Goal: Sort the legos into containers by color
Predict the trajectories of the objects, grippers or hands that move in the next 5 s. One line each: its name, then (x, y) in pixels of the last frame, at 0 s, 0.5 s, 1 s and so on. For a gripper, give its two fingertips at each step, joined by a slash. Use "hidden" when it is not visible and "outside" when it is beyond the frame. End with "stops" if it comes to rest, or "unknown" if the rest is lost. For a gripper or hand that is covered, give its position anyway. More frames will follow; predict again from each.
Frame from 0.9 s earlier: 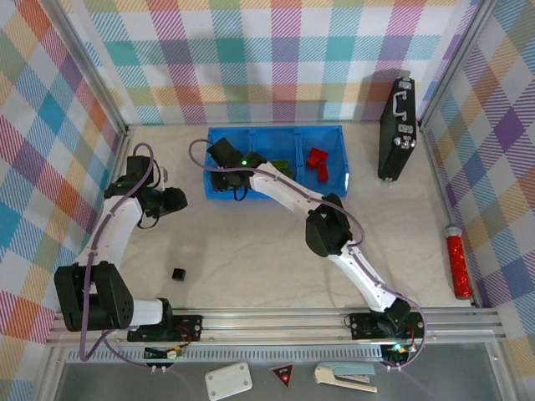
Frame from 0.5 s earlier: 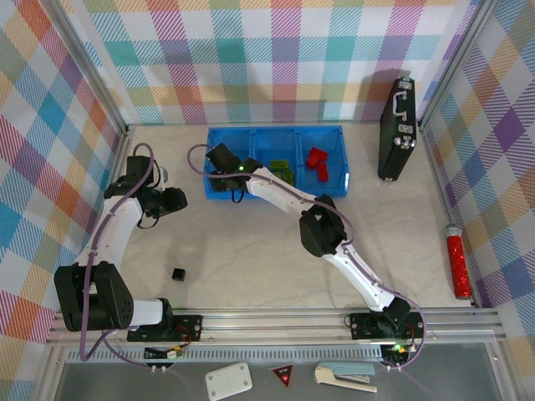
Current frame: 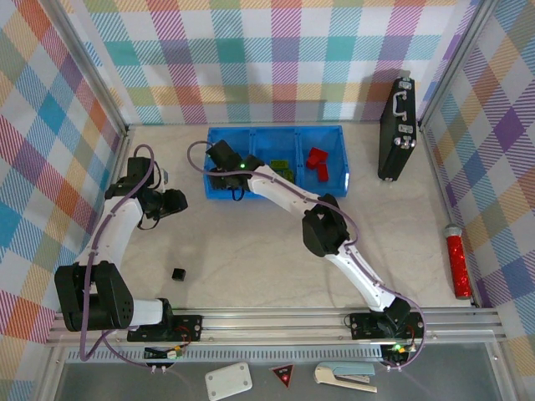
black square lego: (178, 274) (178, 274) (178, 274) (178, 274) (178, 274) (178, 274) (181, 267) (191, 236) hidden hidden hidden
robot's left gripper: (169, 210)/(182, 205) (171, 227)/(183, 221) (171, 261)/(185, 249) (168, 276)/(184, 260) (174, 283)/(186, 271) (175, 281)/(185, 271) (179, 271)/(187, 263) (189, 240)/(197, 235) (207, 202)/(215, 200) (219, 170)/(227, 169) (227, 158)/(234, 158)
robot's right gripper: (215, 179)/(226, 176) (224, 179)/(236, 175) (249, 195)/(261, 190) (263, 199)/(276, 195) (268, 199)/(281, 196) (268, 199)/(281, 196) (271, 197)/(283, 193) (285, 201)/(298, 197) (305, 210)/(319, 208) (322, 211)/(336, 210) (330, 213)/(344, 212)

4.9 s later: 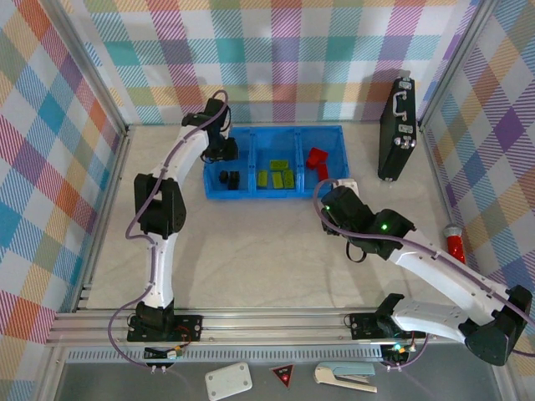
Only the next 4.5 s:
robot's left gripper: (225, 159)/(233, 158) (228, 165)/(237, 165) (227, 165)/(239, 165) (220, 148)/(234, 147) (187, 179)/(203, 175) (159, 213)/(183, 203) (148, 222)/(175, 210) (156, 204)/(184, 197) (170, 200)/(198, 198) (171, 200)/(198, 198)
robot's right gripper: (328, 213)/(343, 212) (334, 214)/(349, 213) (341, 211)/(356, 211) (356, 203)/(372, 204) (366, 200)/(385, 204) (363, 200)/(392, 206) (364, 200)/(392, 206) (355, 191)/(384, 193) (351, 191)/(380, 190) (354, 194)/(382, 194)

